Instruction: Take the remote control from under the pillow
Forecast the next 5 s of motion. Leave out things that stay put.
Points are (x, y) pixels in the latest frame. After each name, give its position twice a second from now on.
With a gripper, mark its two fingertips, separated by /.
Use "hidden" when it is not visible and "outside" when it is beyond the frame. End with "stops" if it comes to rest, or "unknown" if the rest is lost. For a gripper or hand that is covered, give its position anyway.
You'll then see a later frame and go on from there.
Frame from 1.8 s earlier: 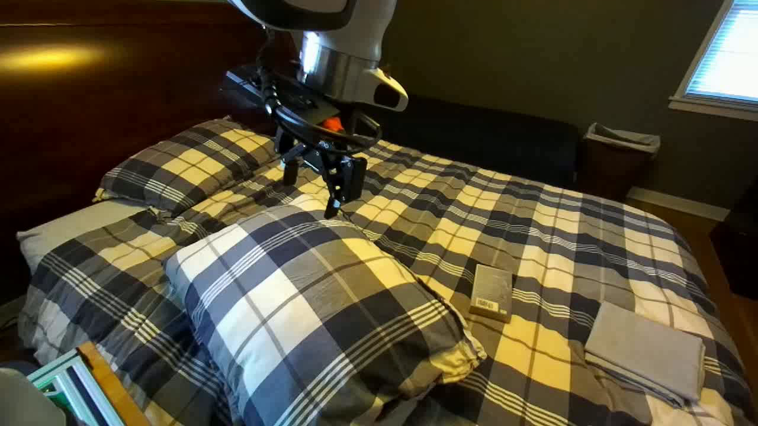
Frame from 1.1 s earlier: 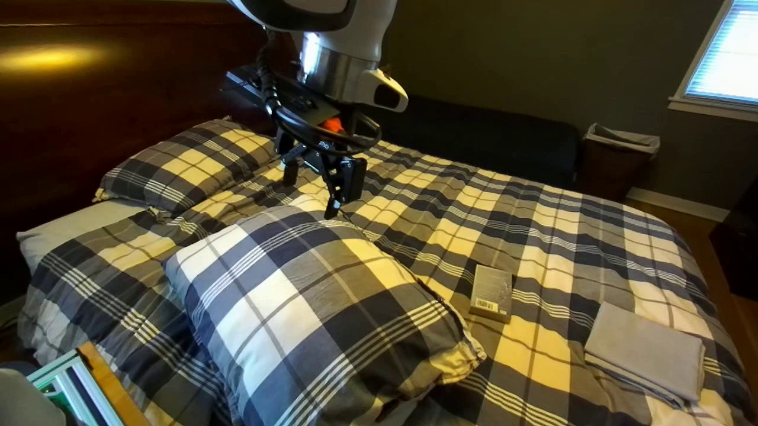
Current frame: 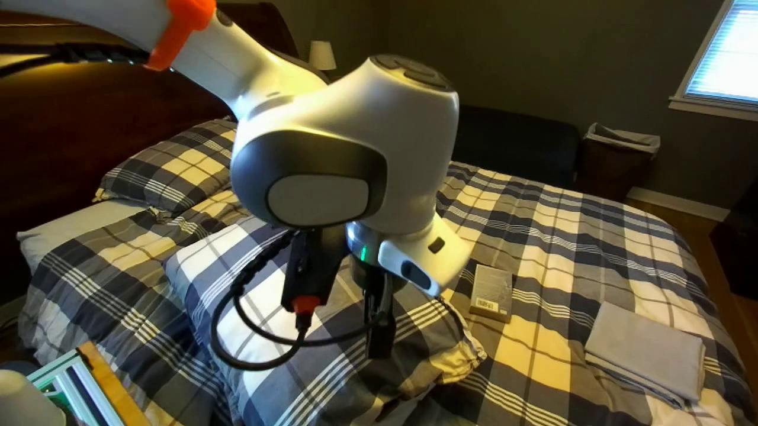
gripper: (374, 351)/(369, 297) (367, 397)/(376, 337) (367, 409)/(383, 348) outside/(405, 397) outside outside outside outside outside/(400, 410) outside/(401, 396) (362, 422)/(395, 389)

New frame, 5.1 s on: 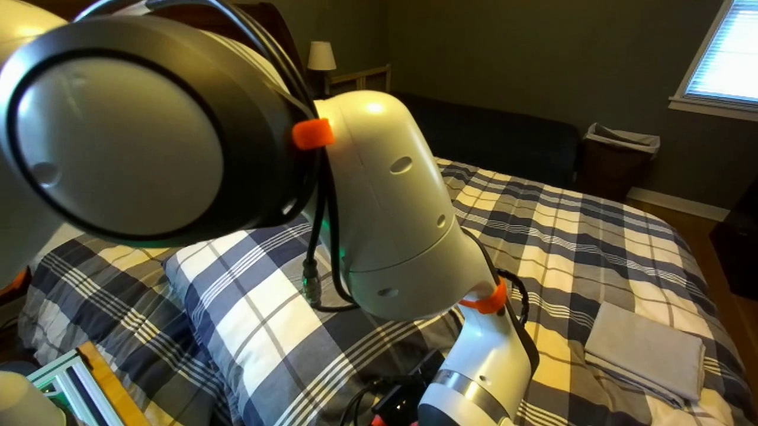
gripper: (362, 421)/(392, 390) (369, 414)/(388, 394) (380, 419)/(399, 399) outside/(428, 414) outside outside outside outside outside outside/(522, 403) outside/(493, 389)

